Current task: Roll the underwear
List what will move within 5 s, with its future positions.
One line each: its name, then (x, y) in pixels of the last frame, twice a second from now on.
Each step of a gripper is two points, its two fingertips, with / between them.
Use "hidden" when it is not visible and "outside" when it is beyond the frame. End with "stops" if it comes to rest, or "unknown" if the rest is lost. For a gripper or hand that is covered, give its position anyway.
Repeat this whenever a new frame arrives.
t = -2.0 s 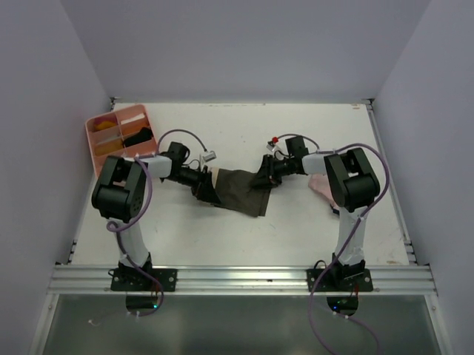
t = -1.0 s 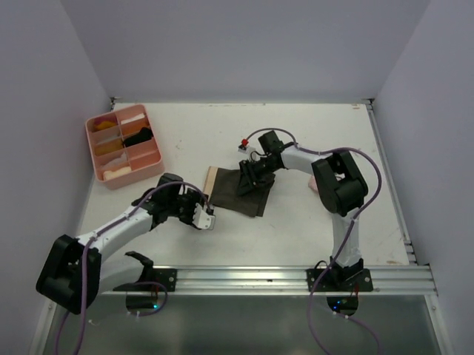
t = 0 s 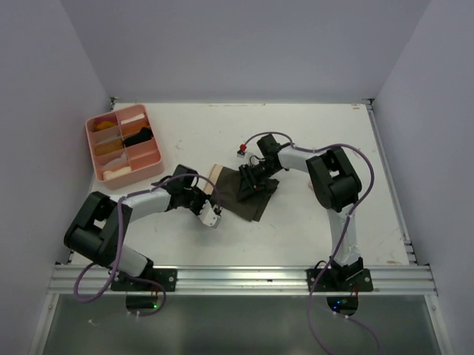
dark olive underwear with beige waistband: (240, 192) (237, 200) (238, 205) (238, 210) (237, 213) (234, 216) stops
robot's left gripper: (211, 201)/(210, 202) (205, 209)/(205, 209) (204, 211)/(204, 211) (205, 212)/(205, 212) (203, 216)/(203, 216) (207, 209)/(207, 209) (207, 208)/(207, 208) (206, 208)/(206, 208) (209, 200)/(209, 200) (212, 196)/(212, 196) (214, 196)/(214, 196)
robot's right gripper: (238, 200)/(241, 200) (239, 200)/(243, 199) (226, 198)/(230, 197) (224, 207)/(227, 206) (212, 192)/(214, 192) (211, 211)/(213, 211) (214, 209)/(217, 208) (217, 198)/(219, 197) (218, 204)/(220, 203) stops

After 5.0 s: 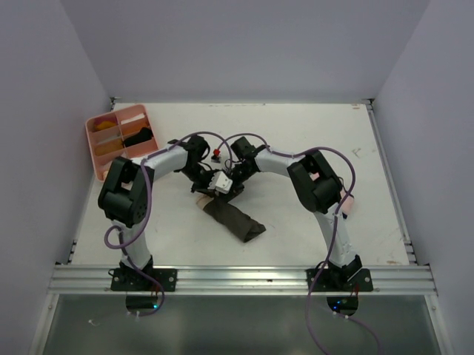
robot's left gripper: (214, 196)/(214, 196) (214, 196)/(214, 196) (215, 196)/(215, 196) (215, 196)/(215, 196) (215, 196)/(215, 196) (215, 196)/(215, 196) (215, 196)/(215, 196) (215, 196)/(215, 196) (219, 183)/(217, 191) (208, 148)/(210, 161) (217, 198)/(218, 200)
robot's right gripper: (219, 206)/(221, 205) (231, 196)/(235, 195) (243, 200)/(247, 200) (250, 216)/(257, 214) (249, 219)/(254, 217) (251, 220)/(253, 220) (256, 215)/(256, 215) (261, 217)/(261, 217) (256, 209)/(258, 207) (254, 192)/(260, 189) (234, 218)/(235, 217)

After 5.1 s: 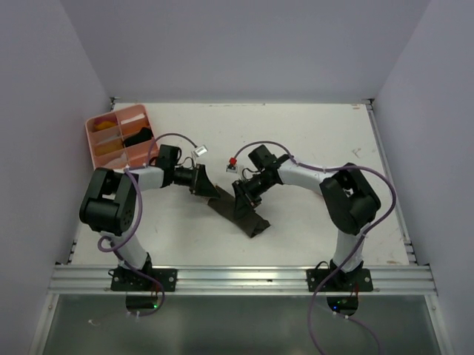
dark olive underwear with beige waistband: (235, 210) (235, 211) (239, 211) (245, 211) (241, 208) (236, 199) (241, 191) stops
robot's left gripper: (219, 194)/(221, 196) (220, 195)/(223, 194) (218, 193)/(220, 191) (217, 156)/(222, 162) (224, 176)/(228, 182) (209, 193)/(213, 200) (203, 192)/(209, 200) (210, 200)/(215, 209) (224, 207)/(227, 216) (203, 170)/(211, 196) (227, 197)/(214, 215)
robot's right gripper: (234, 219)/(235, 218) (238, 224)/(239, 224) (246, 224)/(249, 224) (254, 218)/(262, 214) (260, 229)/(268, 227) (254, 190)/(262, 185) (260, 180)/(275, 172) (249, 193)/(265, 193) (237, 181)/(252, 184) (254, 181)/(268, 180) (240, 193)/(246, 192)

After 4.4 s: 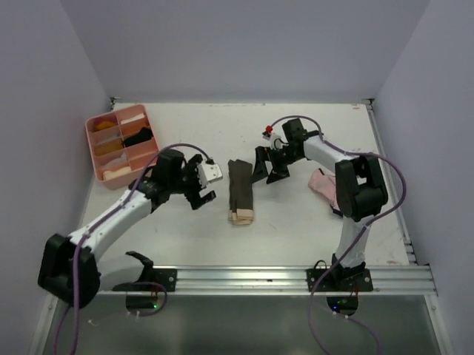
dark olive underwear with beige waistband: (241, 192) (241, 192) (241, 192) (240, 193) (240, 194) (238, 194) (234, 190) (232, 186) stops
robot's left gripper: (205, 176)/(213, 200) (224, 192)/(213, 212) (237, 217)/(222, 227) (239, 216)/(231, 221) (234, 218)/(234, 218) (237, 215)/(237, 215) (232, 208)/(232, 208) (228, 200)/(228, 200) (228, 199)/(228, 199) (229, 198)/(229, 198) (222, 190)/(221, 195)
robot's right gripper: (251, 182)/(266, 183) (244, 190)/(250, 188) (236, 205)/(241, 206) (235, 205)/(240, 207) (234, 205)/(239, 207) (240, 189)/(248, 191) (253, 181)/(262, 176) (246, 202)/(251, 185) (236, 207)/(240, 190) (234, 208)/(235, 202) (227, 206)/(227, 206)

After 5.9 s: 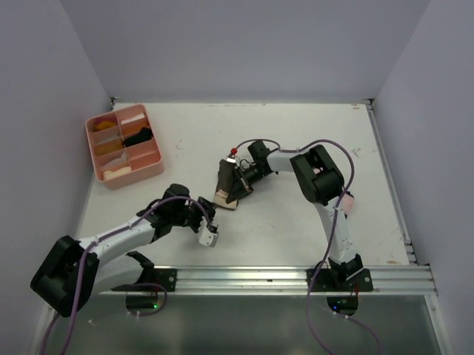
robot's left gripper: (218, 206)/(213, 219) (223, 200)/(219, 212) (224, 200)/(221, 207) (224, 206)/(224, 207) (229, 208)/(229, 208) (230, 206)/(230, 206) (231, 206)/(231, 206) (231, 206)/(231, 206) (227, 204)/(227, 206) (196, 157)/(202, 179) (199, 170)/(207, 194)
robot's right gripper: (228, 203)/(228, 203) (228, 203)/(228, 203) (228, 203)/(228, 203) (231, 195)/(236, 197) (254, 187)/(265, 181) (251, 206)/(254, 186) (239, 213)/(239, 193) (234, 212)/(233, 202) (229, 206)/(229, 206) (227, 204)/(227, 204) (227, 203)/(227, 203)

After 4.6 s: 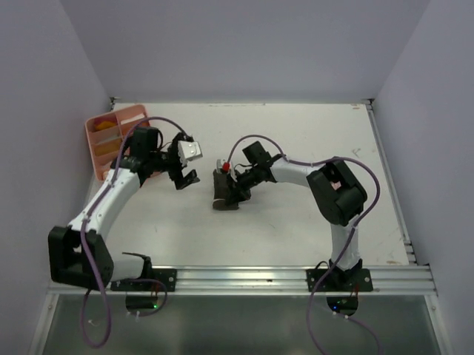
dark olive underwear with beige waistband: (226, 190) (225, 192) (224, 193) (224, 194) (224, 194) (227, 194) (231, 194) (233, 198) (233, 204) (232, 207) (231, 209)
robot's left gripper: (192, 155)/(200, 179) (203, 179)/(210, 204) (221, 199)/(221, 219) (221, 200)/(220, 217) (224, 205)/(223, 214) (226, 206)/(226, 211) (229, 203)/(228, 208) (231, 203)/(230, 207) (233, 210)/(232, 212) (233, 212)/(232, 214) (228, 209)/(228, 212)
robot's right gripper: (226, 204)/(226, 203) (227, 203)/(227, 203) (227, 205)/(227, 205) (227, 206)/(228, 206) (227, 206)/(227, 206) (229, 205)/(230, 206) (241, 191)/(248, 189) (255, 200)/(261, 182) (244, 218)/(242, 196) (240, 223)/(237, 209) (233, 217)/(233, 215)

